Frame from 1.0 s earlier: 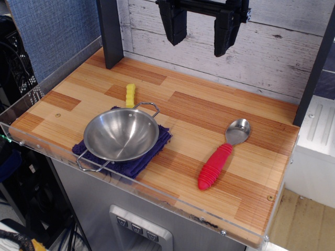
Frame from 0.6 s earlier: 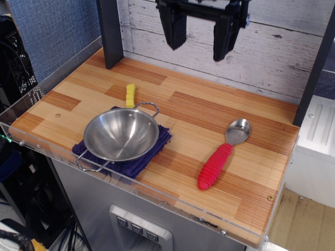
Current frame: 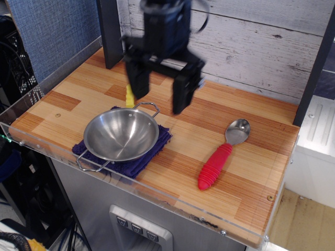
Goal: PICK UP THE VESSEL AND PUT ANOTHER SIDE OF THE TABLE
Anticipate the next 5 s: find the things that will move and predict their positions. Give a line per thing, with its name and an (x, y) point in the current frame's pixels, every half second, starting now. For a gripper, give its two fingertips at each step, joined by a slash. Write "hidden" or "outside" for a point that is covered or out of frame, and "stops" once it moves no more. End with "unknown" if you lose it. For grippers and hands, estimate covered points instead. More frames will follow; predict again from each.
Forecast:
steel bowl with two handles: (121, 135) (121, 135) (122, 135) (127, 135) (126, 129) (105, 89) (66, 76) (71, 83) (76, 90) (86, 94) (88, 94)
black robot gripper: (140, 97)/(178, 112) (139, 125)/(174, 141) (137, 153)/(170, 170) (145, 153)/(159, 160) (147, 141)/(156, 146) (124, 89)/(132, 94) (81, 69)/(90, 73) (87, 80)/(95, 84) (93, 92)/(100, 95) (101, 100)/(114, 102) (93, 98)/(127, 101)

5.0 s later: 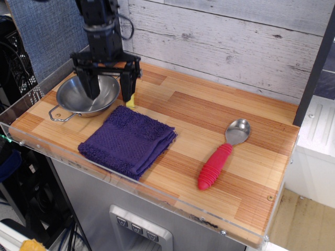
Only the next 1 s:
black robot gripper: (93, 98)/(127, 101) (113, 64)/(151, 71) (140, 35)/(178, 46)

